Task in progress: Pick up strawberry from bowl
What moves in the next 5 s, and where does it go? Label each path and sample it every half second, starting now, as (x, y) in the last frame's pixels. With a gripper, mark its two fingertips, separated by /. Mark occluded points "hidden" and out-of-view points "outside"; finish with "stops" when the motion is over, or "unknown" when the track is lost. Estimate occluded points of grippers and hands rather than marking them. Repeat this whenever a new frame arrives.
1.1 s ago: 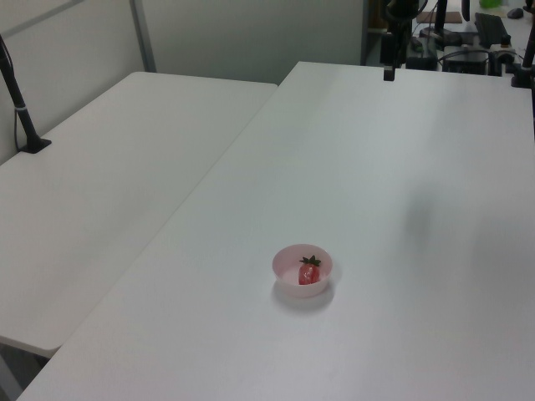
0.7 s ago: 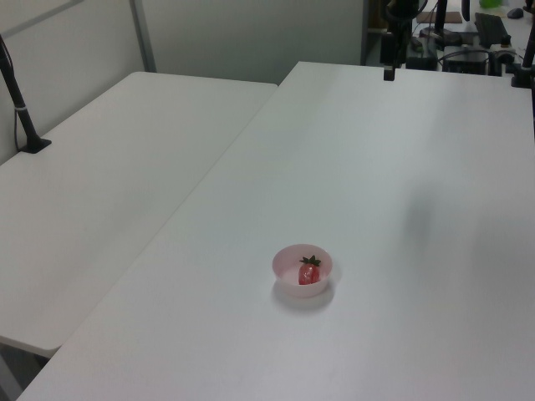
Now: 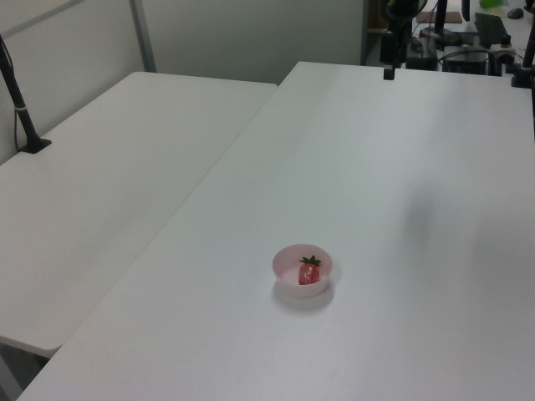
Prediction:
red strawberry: (309, 272) (309, 272) (309, 272) (309, 272) (309, 272) (308, 269) (312, 266) (316, 262) (321, 256) (325, 239) (323, 206)
gripper: (400, 63)/(389, 79) (381, 77)/(371, 94) (332, 137)/(326, 158) (303, 232)/(295, 261) (299, 249)/(292, 277) (298, 244)/(293, 272) (303, 255)/(300, 282) (305, 272)/(305, 284) (307, 265)/(307, 275) (311, 246)/(311, 254) (308, 215)/(307, 223)

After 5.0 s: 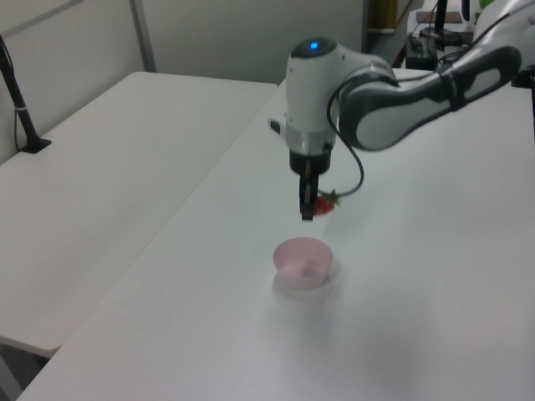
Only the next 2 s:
red strawberry: (323, 205) (336, 161) (344, 187) (340, 200) (340, 200)
gripper: (308, 213)/(307, 220) (323, 162)/(322, 168) (326, 176)/(326, 184) (331, 127)/(325, 148) (417, 46)/(410, 59)

